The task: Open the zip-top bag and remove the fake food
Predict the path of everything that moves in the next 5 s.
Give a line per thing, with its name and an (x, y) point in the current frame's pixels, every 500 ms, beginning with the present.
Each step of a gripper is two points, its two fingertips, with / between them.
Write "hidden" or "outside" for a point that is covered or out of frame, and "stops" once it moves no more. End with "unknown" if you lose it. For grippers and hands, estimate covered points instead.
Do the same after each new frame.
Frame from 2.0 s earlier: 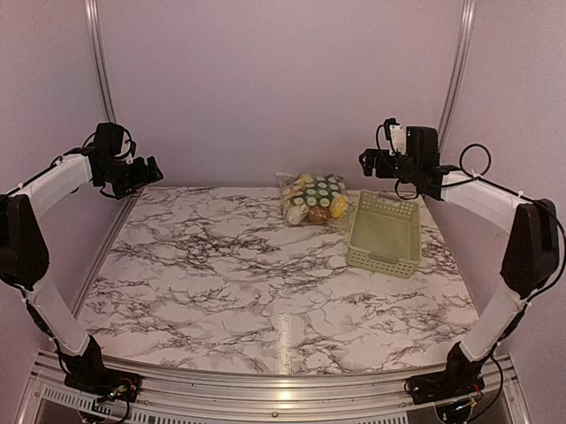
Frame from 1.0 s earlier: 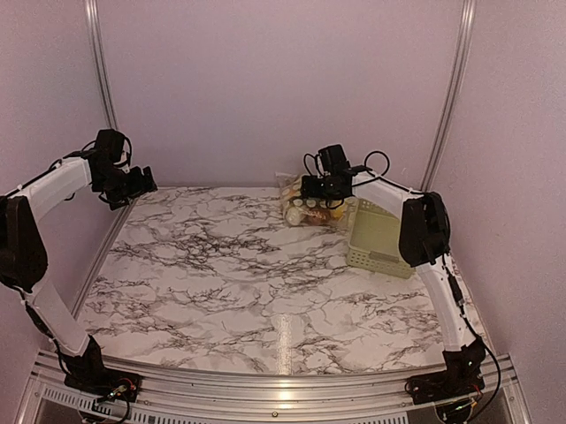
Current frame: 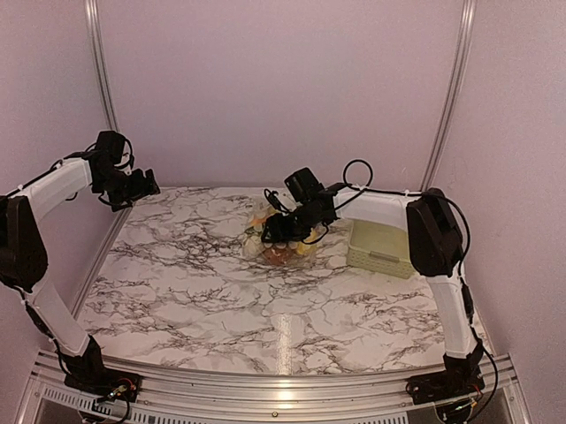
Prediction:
clear polka-dot zip-top bag: (279, 235) (278, 237) (271, 242) (247, 259) (232, 277) (230, 279) (231, 273) (230, 248) (231, 241) (234, 242) (241, 240)
round green-yellow citrus fruit: (273, 213) (276, 212) (269, 216) (243, 233) (226, 249) (224, 251) (227, 242) (228, 223) (234, 220) stops
green and white bok choy: (272, 233) (270, 234) (263, 238) (240, 256) (224, 276) (223, 278) (225, 273) (229, 247) (234, 241) (241, 242) (251, 238)
robot's left gripper: (132, 204)/(159, 191) (143, 207)/(168, 194) (147, 206)/(172, 193) (157, 218)/(179, 204) (175, 236)/(192, 224) (199, 251)/(209, 243) (207, 235)/(207, 235) (206, 201)/(206, 201) (214, 201)/(214, 201) (215, 201)/(215, 201) (207, 184)/(211, 188)
robot's right gripper: (263, 241)/(278, 240) (282, 209)/(300, 213) (285, 206)/(303, 209) (250, 238)/(264, 233) (239, 248)/(251, 243) (273, 218)/(286, 221) (270, 231)/(280, 236) (271, 207)/(275, 208) (262, 216)/(266, 210) (271, 223)/(272, 222) (268, 208)/(268, 208)

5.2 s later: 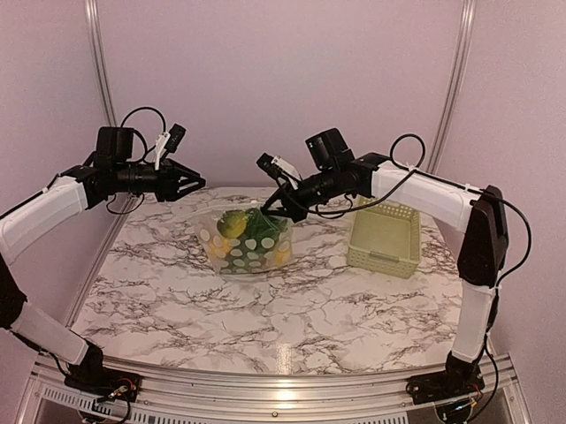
round green-yellow citrus fruit: (232, 224) (231, 231) (231, 235) (231, 236) (230, 235) (232, 231) (234, 224) (230, 226) (226, 235) stops
green and white bok choy: (255, 236) (255, 242) (255, 244) (255, 246) (254, 245) (255, 242) (256, 238) (254, 242) (252, 249) (252, 250) (245, 245)
robot's left gripper: (200, 178)/(205, 184) (241, 200)/(245, 210) (256, 205)/(258, 213) (255, 215)/(256, 220) (253, 216)/(253, 218) (223, 210)/(223, 212) (189, 211)/(190, 212) (183, 183)/(191, 193) (211, 191)/(217, 203) (225, 205)/(228, 219) (229, 212)/(229, 212)
robot's right gripper: (262, 212)/(262, 212) (261, 222)/(261, 222) (261, 224)/(261, 224) (261, 227)/(261, 227) (262, 226)/(262, 226) (263, 221)/(263, 221) (270, 215)/(270, 215) (251, 222)/(251, 222) (248, 230)/(248, 230) stops

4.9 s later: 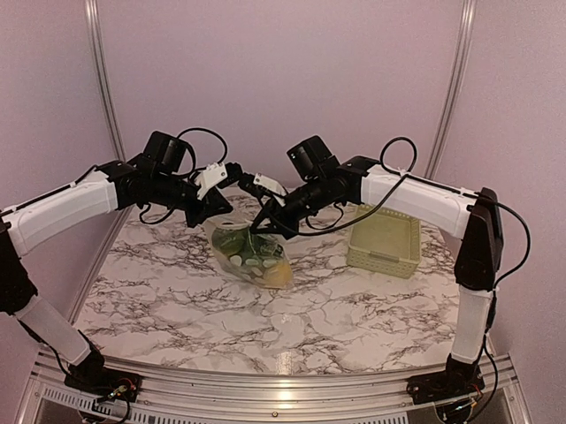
clear polka-dot zip-top bag: (248, 249) (228, 240) (224, 241) (233, 243) (239, 246) (239, 246) (237, 241) (231, 234) (223, 226) (239, 236) (243, 240)
round green-yellow citrus fruit: (226, 238) (216, 234) (219, 233) (229, 233) hidden hidden hidden hidden hidden (252, 242) (258, 244)
green and white bok choy: (251, 250) (232, 236) (229, 235) (236, 237) (242, 237) (242, 239) (237, 238) (230, 232) (221, 227) (226, 236) (230, 241)
robot's left gripper: (232, 210)/(232, 210) (213, 207)/(213, 207) (207, 203)/(207, 203) (239, 210)/(239, 210) (248, 214)/(248, 214) (242, 216)/(242, 216) (227, 207)/(239, 210) (232, 203)/(232, 203) (207, 193)/(207, 193) (229, 216)/(229, 216) (241, 222)/(241, 222)
robot's right gripper: (251, 231)/(251, 231) (236, 194)/(244, 183) (268, 174)/(286, 169) (248, 177)/(266, 180) (256, 199)/(275, 203) (269, 226)/(272, 227) (262, 218)/(262, 218) (259, 211)/(259, 211) (240, 192)/(240, 192) (274, 202)/(284, 203) (256, 206)/(266, 199)

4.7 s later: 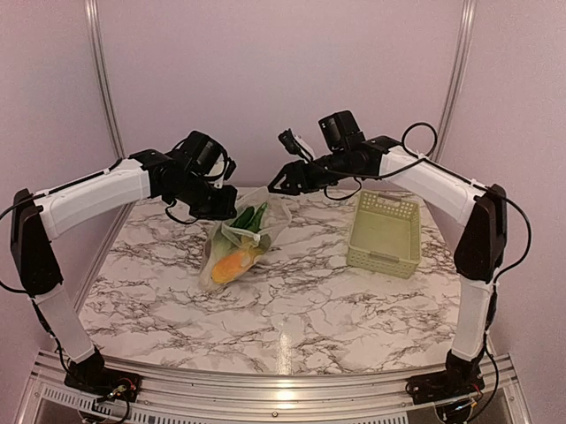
round green-yellow citrus fruit: (252, 242) (261, 246) (264, 245) (264, 242) (262, 240) (275, 216) (323, 193) (371, 199) (374, 217) stops
robot's left gripper: (235, 216)/(235, 216) (242, 223)/(242, 223) (242, 224)/(242, 224) (243, 223)/(243, 223) (243, 223)/(243, 223) (243, 225)/(243, 225) (236, 215)/(236, 215) (232, 207)/(232, 207) (233, 205)/(233, 205) (234, 206)/(234, 206) (241, 217)/(241, 217)
robot's right gripper: (269, 191)/(281, 189) (256, 223)/(266, 215) (257, 242)/(268, 232) (254, 253)/(267, 244) (252, 245)/(262, 239) (264, 218)/(274, 215) (326, 175)/(337, 176) (364, 198)/(378, 199) (369, 209)/(384, 209) (368, 200)/(386, 200) (324, 179)/(340, 177)

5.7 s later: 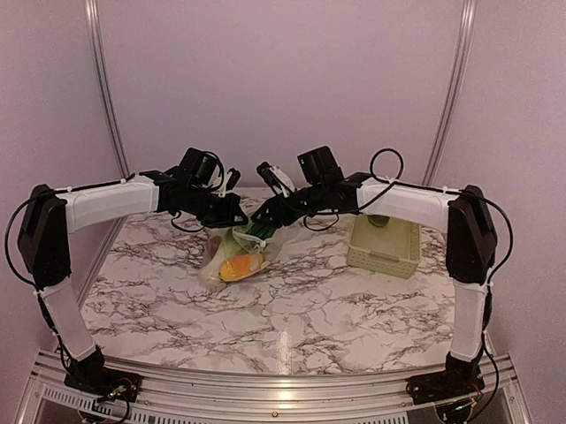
clear polka-dot zip-top bag: (241, 244) (241, 248) (241, 248) (238, 248) (236, 248) (235, 246) (232, 242) (227, 237) (226, 238) (225, 240) (225, 244)
green and white bok choy: (233, 245) (232, 247) (232, 247) (230, 247) (228, 246) (227, 245) (224, 243) (219, 238) (219, 239) (220, 239) (225, 238)
robot's left gripper: (247, 222)/(247, 222) (245, 225)/(245, 225) (245, 219)/(245, 219) (248, 213)/(248, 213) (249, 211)/(249, 211) (238, 212)/(244, 209) (183, 206)/(197, 194) (186, 233)/(198, 224) (191, 222)/(200, 219) (197, 217)/(204, 216) (203, 234)/(203, 234)
robot's right gripper: (254, 219)/(262, 214) (248, 245)/(258, 237) (258, 223)/(275, 226) (244, 223)/(261, 232) (238, 224)/(252, 233) (242, 227)/(242, 228) (236, 219)/(236, 220) (226, 216)/(226, 216) (224, 216)/(225, 216) (226, 215)/(226, 215) (235, 213)/(236, 213)

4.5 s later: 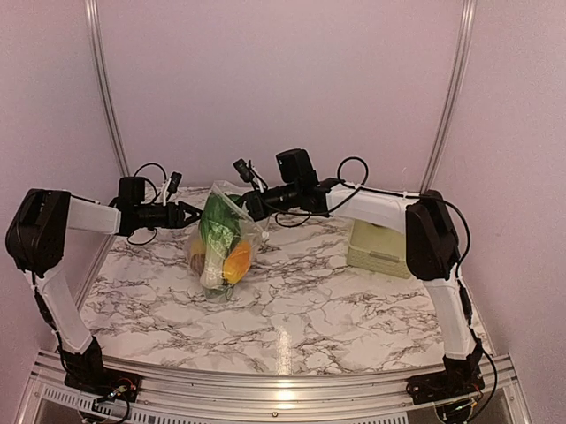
clear polka-dot zip-top bag: (225, 240) (225, 244) (225, 250) stops
green and white bok choy: (220, 239) (224, 239) (236, 230) (238, 209) (257, 179) (309, 156) (369, 181) (392, 209) (402, 223) (400, 228) (401, 231)
robot's left gripper: (196, 215)/(204, 214) (203, 233)/(203, 233) (195, 243)/(195, 243) (192, 246)/(192, 246) (191, 245)/(191, 245) (191, 245)/(191, 245) (192, 245)/(192, 245) (192, 245)/(192, 245) (192, 245)/(192, 245) (192, 246)/(192, 246) (198, 245)/(198, 245)
robot's right gripper: (226, 214)/(226, 214) (234, 214)/(235, 214) (251, 207)/(252, 207) (251, 186)/(252, 186) (269, 165)/(270, 165) (323, 139)/(323, 140) (382, 160)/(382, 160) (406, 186)/(407, 187) (403, 205)/(408, 205) (393, 189)/(417, 190) (329, 178)/(347, 179)

